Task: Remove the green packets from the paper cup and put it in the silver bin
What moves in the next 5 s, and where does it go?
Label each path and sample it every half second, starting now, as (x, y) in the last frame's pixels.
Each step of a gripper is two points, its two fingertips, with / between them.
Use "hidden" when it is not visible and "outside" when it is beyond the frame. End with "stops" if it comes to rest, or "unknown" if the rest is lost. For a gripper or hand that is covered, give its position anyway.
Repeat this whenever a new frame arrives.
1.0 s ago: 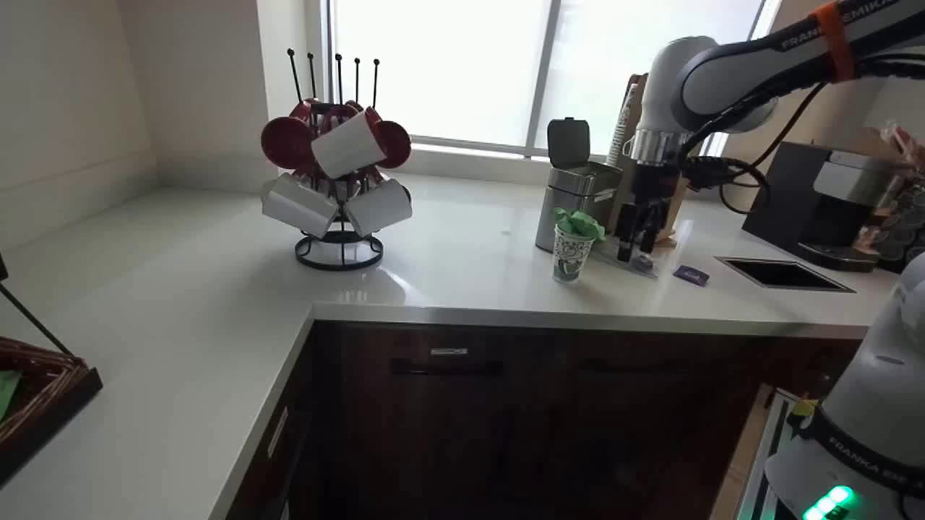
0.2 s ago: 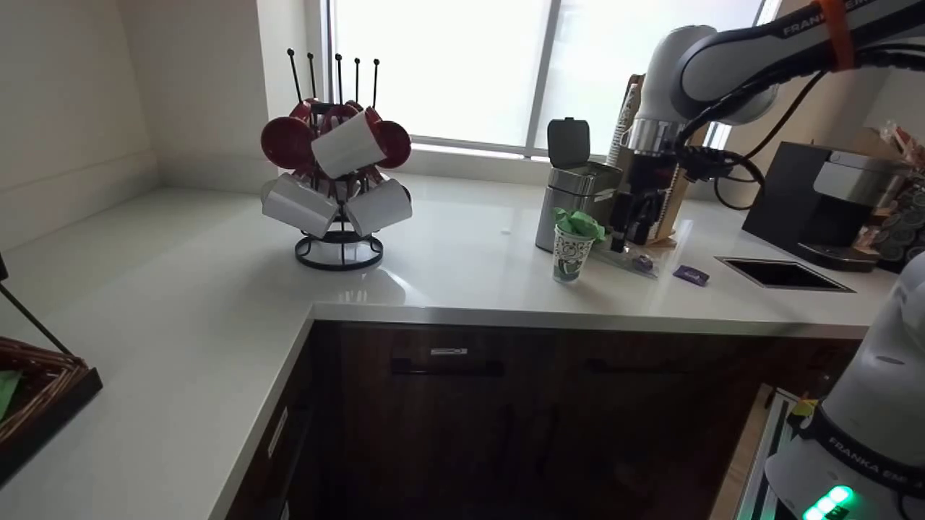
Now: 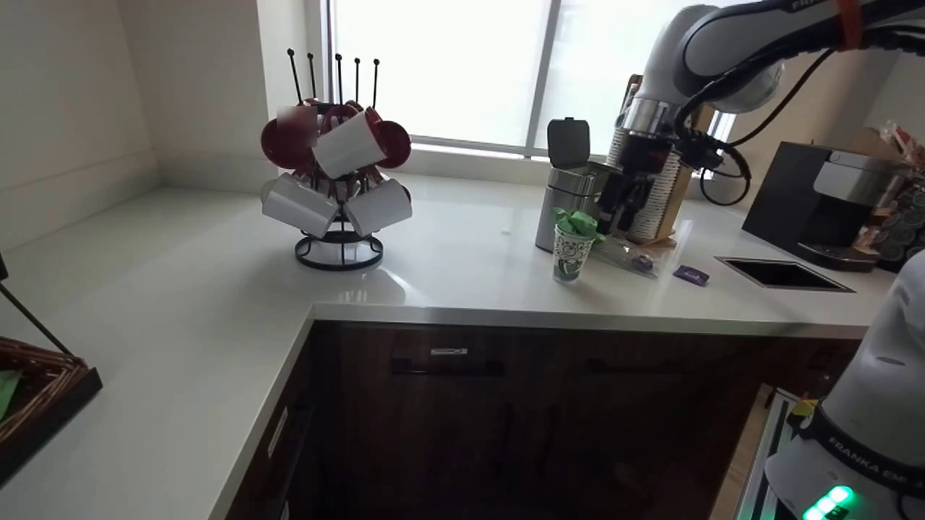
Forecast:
gripper: (622, 231)/(604, 235) (607, 218)/(588, 219) (607, 216)/(587, 217) (607, 205)/(586, 211) (612, 199)/(589, 212) (613, 198)/(589, 211) (613, 198)/(589, 211) (610, 199)/(586, 213) (594, 198)/(568, 213) (594, 197)/(568, 216) (590, 209)/(566, 229)

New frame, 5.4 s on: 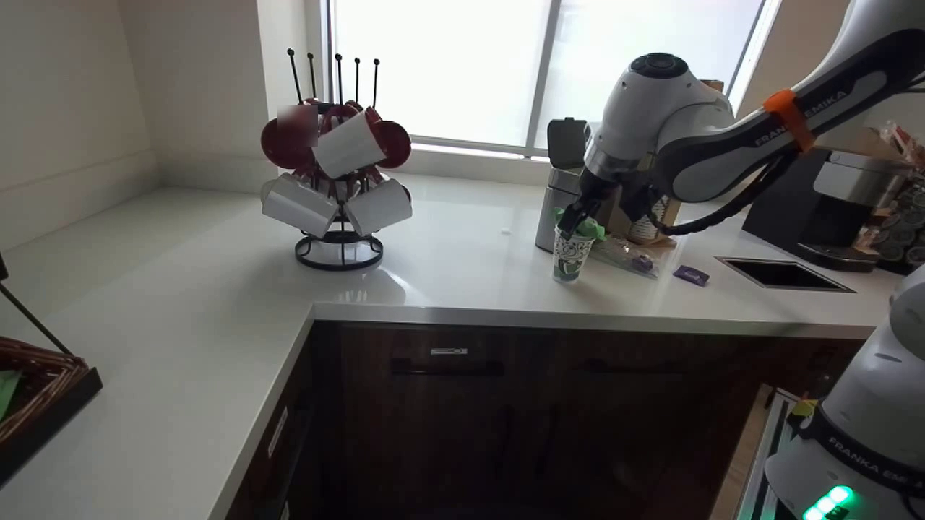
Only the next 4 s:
green packets: (580, 230) (578, 230) (579, 228) (582, 214) (586, 192) (590, 170) hidden hidden hidden
gripper: (589, 215)/(566, 237) (582, 222)/(571, 232) (580, 222)/(575, 228) (585, 215)/(579, 220) (589, 202)/(583, 207) (595, 171)/(588, 174) (601, 140)/(593, 142) (590, 151)/(579, 154) (597, 143)/(570, 152)

